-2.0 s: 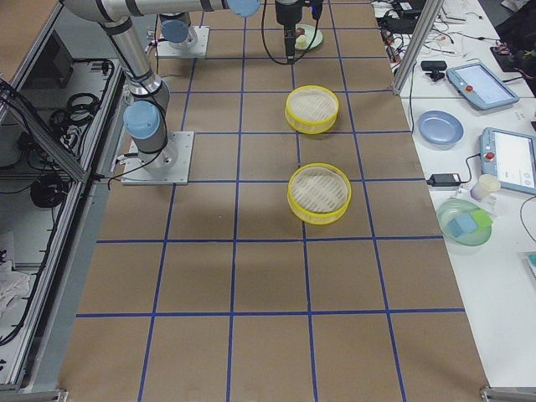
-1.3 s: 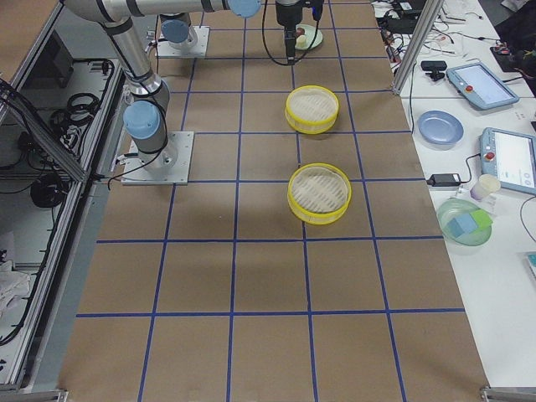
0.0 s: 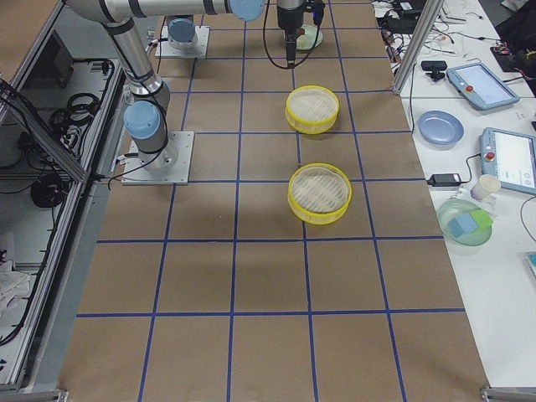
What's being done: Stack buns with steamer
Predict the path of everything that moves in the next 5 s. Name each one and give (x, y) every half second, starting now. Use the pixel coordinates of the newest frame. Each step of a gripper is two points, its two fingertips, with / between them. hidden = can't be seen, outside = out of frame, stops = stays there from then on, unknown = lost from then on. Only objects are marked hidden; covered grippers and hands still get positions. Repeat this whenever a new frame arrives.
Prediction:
white bun: (301, 41) (301, 41) (301, 41) (301, 41) (304, 43) (313, 48) (322, 53) (317, 75) (313, 86) (313, 91) (312, 96)
robot's left gripper: (297, 3)/(298, 10) (305, 21)/(304, 28) (306, 32)/(303, 38) (305, 38)/(302, 43) (304, 41)/(304, 42) (316, 35)/(317, 36) (325, 50)/(325, 51) (319, 75)/(320, 75) (313, 88)/(316, 89) (314, 79)/(322, 79) (319, 45)/(324, 50)
robot's right gripper: (291, 53)/(291, 69) (292, 53)/(292, 69) (292, 54)/(292, 70) (292, 54)/(292, 70) (292, 54)/(292, 70) (292, 54)/(292, 70) (292, 54)/(291, 70) (294, 57)/(293, 73) (301, 84)/(302, 102) (319, 140)/(323, 162) (329, 179)/(337, 202)

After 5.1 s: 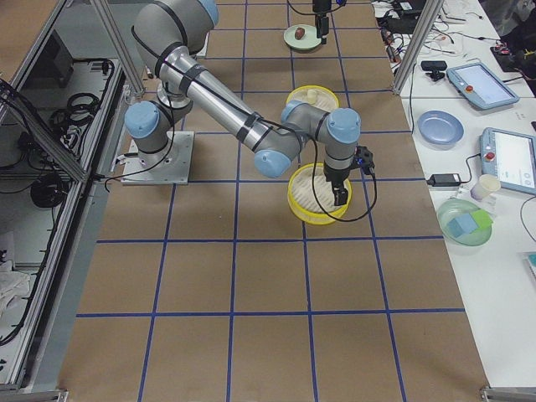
brown bun: (300, 33) (300, 33) (300, 33) (300, 33) (300, 33) (300, 33) (306, 29) (312, 20) (315, 17) (318, 14) (319, 14)
yellow steamer basket: (319, 193) (319, 193) (319, 193) (319, 193) (319, 193) (319, 193) (322, 185) (327, 163) (323, 135) (319, 106) (317, 91)
robot's left gripper: (320, 40)/(324, 46) (316, 16)/(317, 24) (309, 19)/(310, 27) (303, 24)/(303, 33) (299, 30)/(298, 39) (299, 34)/(297, 43) (302, 34)/(302, 36) (310, 27)/(310, 28) (314, 25)/(314, 25) (316, 22)/(316, 22) (316, 21)/(316, 21)
robot's right gripper: (330, 182)/(337, 204) (328, 200)/(336, 223) (326, 204)/(334, 227) (326, 205)/(334, 227) (327, 210)/(332, 224) (329, 215)/(330, 219) (331, 212)/(332, 214) (338, 182)/(339, 184) (337, 127)/(338, 128) (323, 100)/(323, 102) (318, 108)/(318, 110)

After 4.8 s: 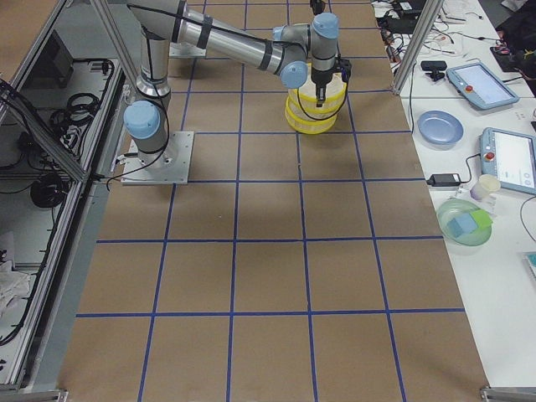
brown bun: (319, 13) (319, 16) (318, 18) (318, 20) (318, 21) (318, 22) (318, 23) hidden hidden hidden (315, 91)
robot's left gripper: (316, 21)/(316, 21) (316, 23)/(316, 23) (316, 27)/(316, 27) (317, 31)/(317, 31) (317, 33)/(317, 33) (317, 34)/(317, 34) (318, 36)/(318, 36) (317, 50)/(317, 50) (310, 72)/(310, 72) (309, 87)/(309, 88) (307, 84)/(311, 87)
robot's right gripper: (319, 105)/(319, 106) (316, 109)/(317, 111) (315, 112)/(315, 113) (317, 112)/(317, 114) (317, 113)/(317, 114) (315, 114)/(315, 116) (317, 111)/(317, 118) (321, 89)/(322, 104) (312, 60)/(313, 76) (301, 48)/(303, 64) (294, 50)/(295, 66)

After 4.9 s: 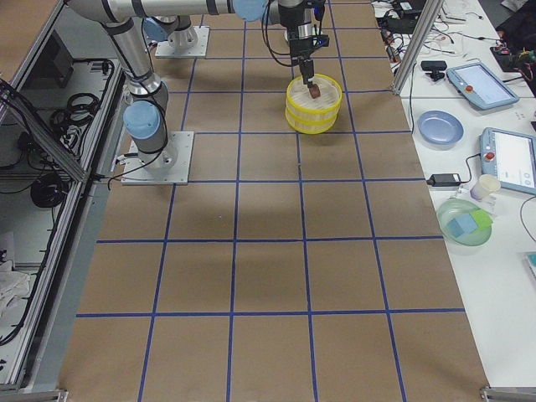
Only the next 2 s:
brown bun: (314, 90) (322, 96) (329, 100) stops
robot's left gripper: (307, 85)/(311, 88) (309, 76)/(315, 78) (315, 49)/(319, 54) (312, 11)/(315, 18) outside

